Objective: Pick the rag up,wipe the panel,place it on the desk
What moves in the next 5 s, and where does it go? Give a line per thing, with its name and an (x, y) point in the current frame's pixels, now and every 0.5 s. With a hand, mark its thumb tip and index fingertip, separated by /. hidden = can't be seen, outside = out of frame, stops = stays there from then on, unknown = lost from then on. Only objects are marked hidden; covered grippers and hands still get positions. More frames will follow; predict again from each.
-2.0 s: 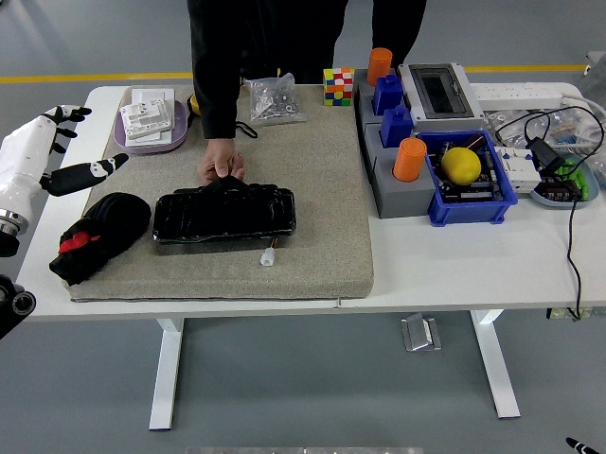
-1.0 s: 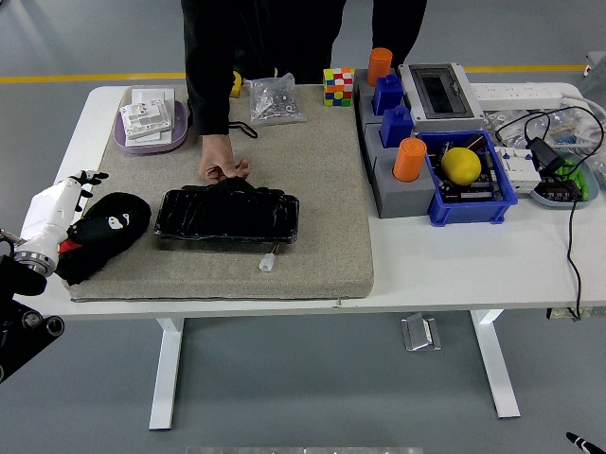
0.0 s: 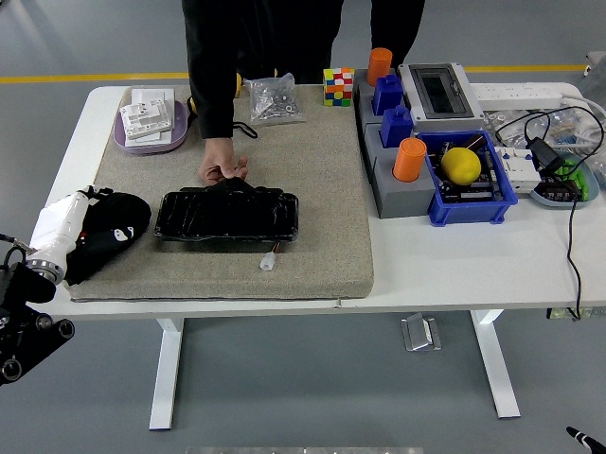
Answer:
black rag with red tag: (101, 236) (101, 236) (101, 235) (98, 228) (101, 217) (118, 209) (139, 204) (153, 208) (177, 210) (203, 212) (230, 214)
left robot hand: (137, 230)/(113, 191) (132, 228)/(107, 194) (125, 226)/(100, 197) (120, 217)/(97, 189) (122, 205)/(99, 177) (138, 197)/(116, 169) (159, 193)/(138, 163) (174, 197)/(156, 167) (198, 201)/(182, 170) (224, 205)/(212, 173) (252, 209)/(243, 176)
right robot hand: (571, 452)/(566, 428) (571, 452)/(566, 428) (570, 452)/(565, 428) (570, 452)/(564, 428) (570, 452)/(564, 428) (569, 452)/(564, 429) (571, 452)/(565, 428) (573, 452)/(568, 426) (577, 452)/(571, 425) (581, 449)/(574, 422) (584, 447)/(577, 420)

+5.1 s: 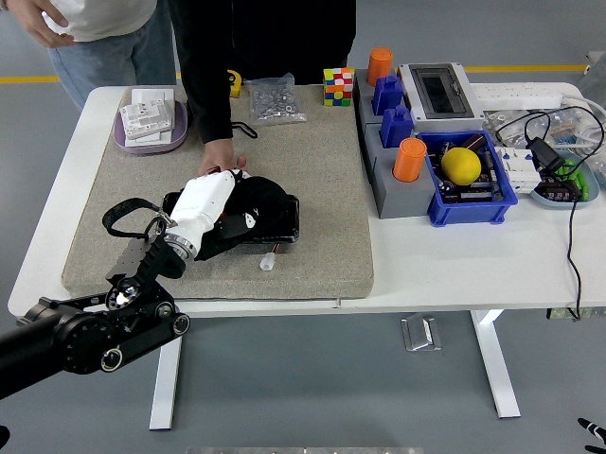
black rag with red tag: (236, 215) (258, 217) (261, 219) (241, 215) (209, 211) (179, 208) (153, 207) (153, 208) (171, 209) (204, 211) (234, 215)
left robot hand: (258, 210)/(249, 177) (281, 214)/(275, 180) (284, 216)/(279, 182) (263, 211)/(256, 177) (231, 204)/(220, 171) (201, 201)/(187, 169) (174, 199)/(159, 168) (174, 199)/(158, 168) (192, 202)/(178, 170) (226, 206)/(215, 172) (255, 212)/(249, 177)

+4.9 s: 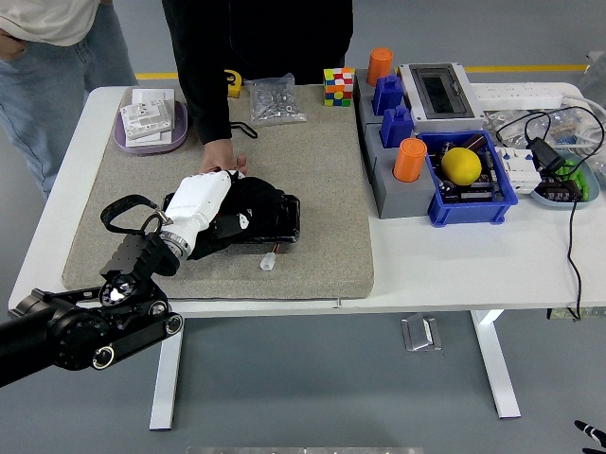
black rag with red tag: (230, 214) (250, 218) (262, 220) (250, 212) (223, 207) (190, 205) (159, 201) (165, 203) (195, 205) (227, 211) (251, 214)
left robot hand: (251, 211)/(244, 176) (272, 216)/(268, 181) (285, 218)/(281, 184) (273, 210)/(269, 176) (245, 203)/(240, 169) (211, 200)/(202, 166) (180, 194)/(168, 162) (185, 195)/(174, 163) (216, 199)/(208, 166) (249, 208)/(244, 174) (274, 211)/(270, 177)

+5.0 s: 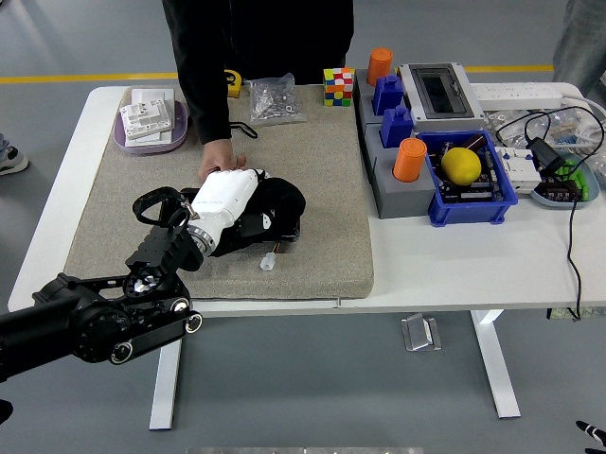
black rag with red tag: (251, 214) (259, 219) (236, 212) (210, 207) (182, 206) (156, 206) (133, 205) (103, 208) (95, 220) (97, 233) (98, 232)
left robot hand: (274, 211)/(270, 177) (281, 217)/(278, 183) (259, 208)/(253, 174) (233, 201)/(224, 168) (203, 200)/(192, 168) (177, 199)/(164, 168) (154, 196)/(139, 166) (124, 198)/(107, 168) (116, 209)/(97, 182) (118, 221)/(97, 195) (119, 219)/(99, 191)
right robot hand: (583, 449)/(577, 423) (582, 450)/(575, 424) (582, 450)/(576, 424) (581, 452)/(575, 425) (580, 452)/(573, 427) (578, 452)/(571, 427) (577, 452)/(570, 426) (576, 452)/(568, 425) stops

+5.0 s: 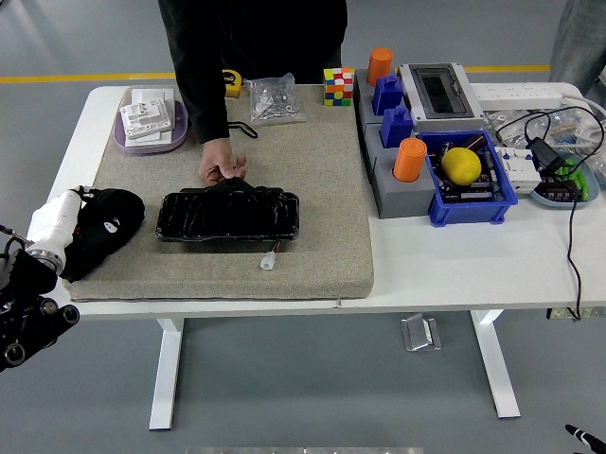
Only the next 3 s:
left robot hand: (119, 219)/(99, 191) (128, 216)/(98, 193) (119, 184)/(83, 170) (122, 156)/(84, 137) (119, 103)/(83, 77) (110, 88)/(86, 64) (77, 79)/(66, 67)

